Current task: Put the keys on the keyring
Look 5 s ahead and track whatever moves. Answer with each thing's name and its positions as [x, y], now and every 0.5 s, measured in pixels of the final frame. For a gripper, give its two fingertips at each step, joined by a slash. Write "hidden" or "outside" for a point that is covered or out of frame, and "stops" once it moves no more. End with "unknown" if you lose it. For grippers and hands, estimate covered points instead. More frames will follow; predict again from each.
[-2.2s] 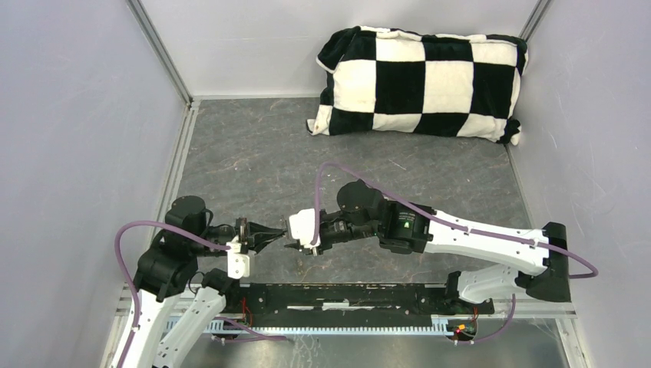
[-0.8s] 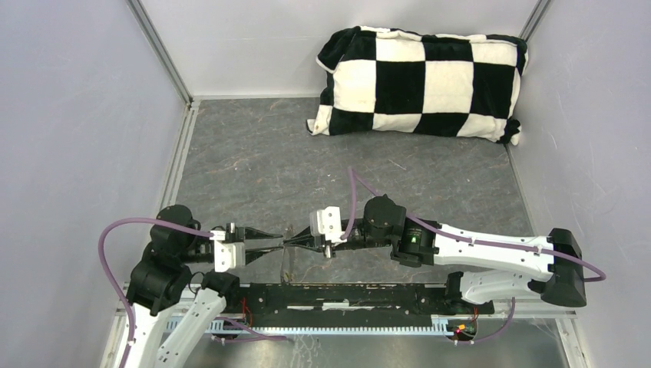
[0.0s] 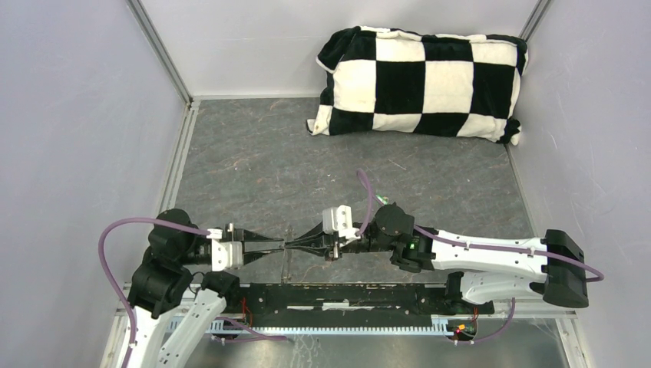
large flat metal keyring: [287, 254] [288, 259] [286, 259] [286, 257] [288, 256] [290, 256] [290, 261] [296, 260] [314, 266] [321, 267] [321, 267]
key with yellow tag: [288, 278] [295, 283] [292, 283] [288, 283] [295, 286] [300, 287] [299, 290] [306, 295] stops
robot's left gripper: [284, 240]/[284, 247] [284, 241]/[284, 245] [284, 240]/[284, 243] [284, 240]/[285, 246] [284, 240]/[284, 249] [286, 243]/[286, 247] [287, 239]/[287, 239] [286, 238]/[286, 238] [285, 239]/[285, 239] [285, 232]/[286, 244] [284, 227]/[286, 245]
robot's right gripper: [284, 245]/[284, 245] [287, 244]/[287, 244] [288, 243]/[288, 243] [285, 244]/[285, 244] [285, 242]/[285, 242] [285, 241]/[285, 241] [283, 243]/[283, 243] [285, 245]/[285, 245] [290, 243]/[290, 241] [336, 250]/[352, 227] [340, 248]/[358, 232]

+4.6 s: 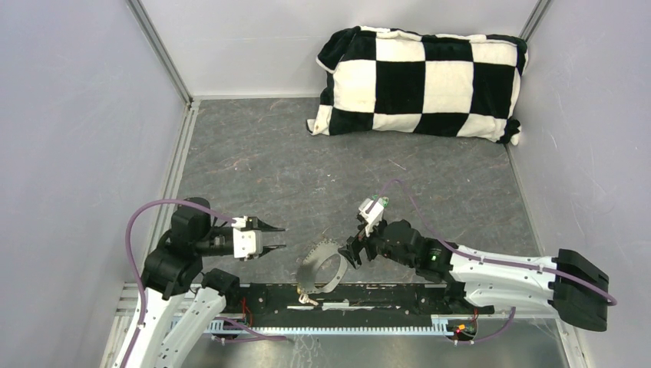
large flat metal keyring: [321, 267] [321, 267] [321, 267] [321, 267] [321, 267] [321, 267] [322, 267] [322, 267] [318, 262] [309, 258] [296, 254]
key with yellow tag: [306, 298] [306, 298] [306, 298] [306, 298] [306, 298] [306, 298] [306, 298] [306, 298] [306, 298] [303, 288] [300, 271]
robot's left gripper: [285, 230]/[286, 244] [284, 224]/[286, 247] [279, 213]/[285, 248] [276, 214]/[283, 248] [272, 218]/[279, 252] [271, 220]/[277, 254] [271, 220]/[277, 254] [272, 221]/[277, 255] [272, 220]/[277, 255] [281, 217]/[283, 252] [289, 224]/[288, 256]
robot's right gripper: [339, 249]/[357, 228] [340, 249]/[357, 234] [336, 246]/[355, 235] [339, 241]/[356, 234] [339, 241]/[359, 236] [335, 245]/[351, 241] [337, 245]/[347, 243] [339, 244]/[342, 243] [331, 238]/[334, 237] [304, 237]/[305, 234] [288, 245]/[288, 241]

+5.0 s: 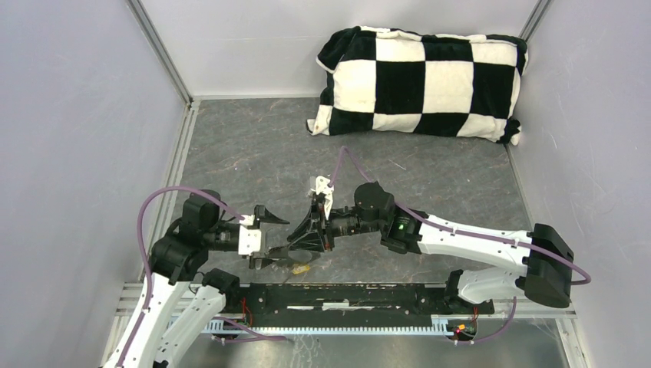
large flat metal keyring: [295, 254] [296, 244] [296, 240] [284, 202] [284, 186] [286, 184] [285, 185] [284, 197] [288, 240] stops
key with yellow tag: [300, 269] hidden [301, 208] [300, 193] [297, 180] hidden hidden hidden [296, 273] [283, 271] [286, 262]
robot's left gripper: [290, 225]/[288, 256] [290, 249]/[290, 249] [283, 237]/[283, 237] [278, 211]/[278, 211] [276, 195]/[276, 195] [274, 195]/[274, 195] [273, 196]/[273, 196] [272, 198]/[275, 205] [280, 222]/[281, 245] [282, 229]/[282, 253] [284, 232]/[284, 245]
robot's right gripper: [288, 245]/[288, 241] [282, 246]/[282, 242] [289, 257]/[288, 231] [299, 237]/[302, 213] [286, 224]/[292, 204] [274, 213]/[281, 198] [270, 208]/[274, 199] [274, 210]/[274, 210] [281, 216]/[281, 216] [290, 229]/[290, 229] [289, 237]/[289, 237]

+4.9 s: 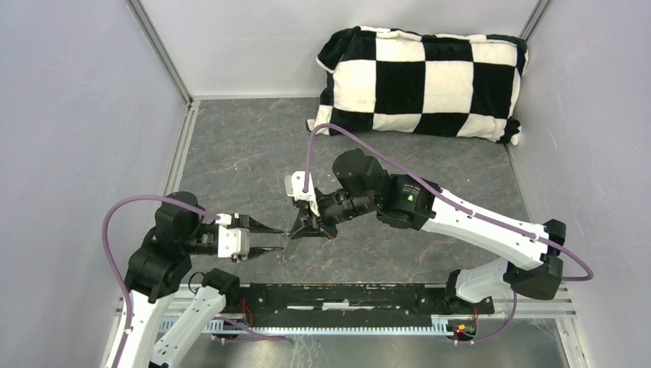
large flat metal keyring: [289, 244] [291, 251] [288, 247] [283, 248] [293, 249] [289, 248] [284, 247] [284, 254] [303, 293] [309, 294] [309, 294]
key with yellow tag: [284, 258] [300, 285] [296, 266] [290, 264] [311, 259] [293, 259] [280, 264] [273, 276] [301, 341] [280, 323] [280, 323]
robot's left gripper: [284, 233]/[284, 246] [285, 234]/[285, 243] [285, 240]/[285, 240] [280, 223]/[282, 236] [279, 229]/[280, 236] [282, 233]/[283, 238] [283, 238]/[283, 238] [282, 248]/[282, 248] [285, 245]/[285, 245] stops
robot's right gripper: [290, 236]/[290, 236] [287, 241]/[287, 241] [285, 240]/[285, 240] [283, 236]/[283, 236] [285, 234]/[285, 234] [283, 238]/[283, 238] [281, 240]/[281, 240] [288, 254]/[287, 235] [304, 245]/[305, 226] [328, 272]/[333, 247] [332, 269]/[329, 243]

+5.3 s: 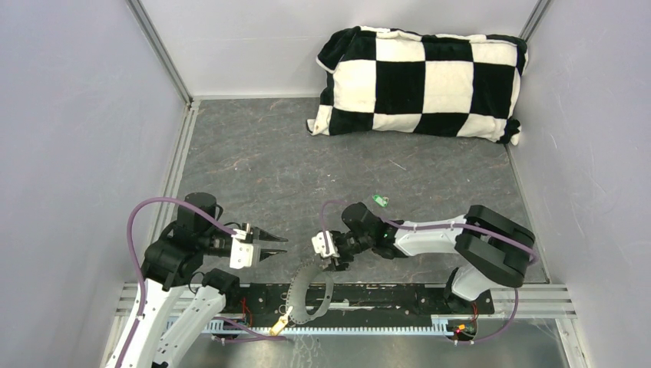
large flat metal keyring: [309, 294] [309, 294] [311, 284] [313, 256] [312, 234] [310, 247] [308, 251] [301, 247] [302, 252] [300, 244] [295, 227]
key with yellow tag: [280, 323] [280, 323] [288, 320] [307, 285] [322, 244] [319, 265] [310, 275] [300, 273] [311, 275] [307, 270] [296, 257]
robot's left gripper: [288, 241]/[287, 249] [288, 241]/[287, 249] [289, 241]/[288, 249] [297, 233]/[294, 247] [299, 230]/[298, 241] [299, 235]/[298, 243] [298, 238]/[298, 238] [296, 238]/[296, 238] [298, 240]/[298, 240] [297, 240]/[297, 240] [294, 222]/[294, 222]
robot's right gripper: [323, 270]/[317, 251] [323, 267]/[321, 262] [323, 264]/[323, 264] [315, 231]/[315, 231] [310, 231]/[310, 231] [299, 238]/[299, 238] [298, 238]/[298, 238] [294, 242]/[294, 235] [313, 245]/[313, 227] [309, 248]/[308, 227] [316, 237]/[326, 200]

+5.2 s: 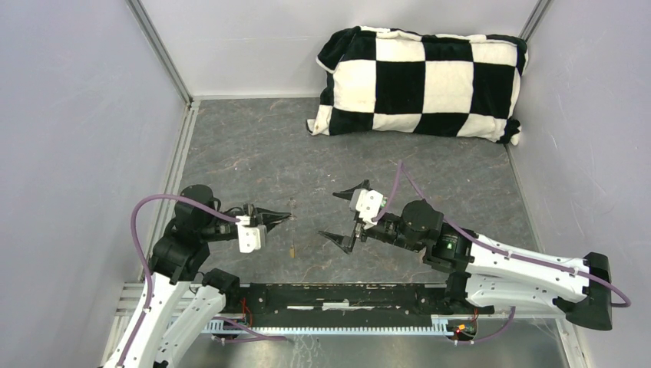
key with yellow tag: [292, 252] [299, 253] [307, 253] stops
robot's right gripper: [319, 230]/[332, 195] [354, 198]/[378, 183] [372, 211]/[397, 201] [374, 213]/[398, 202] [378, 203]/[394, 194] [371, 194]/[383, 185] [381, 207]/[394, 199] [383, 207]/[391, 202] [385, 204]/[385, 204] [380, 199]/[382, 198] [380, 201]/[385, 197]

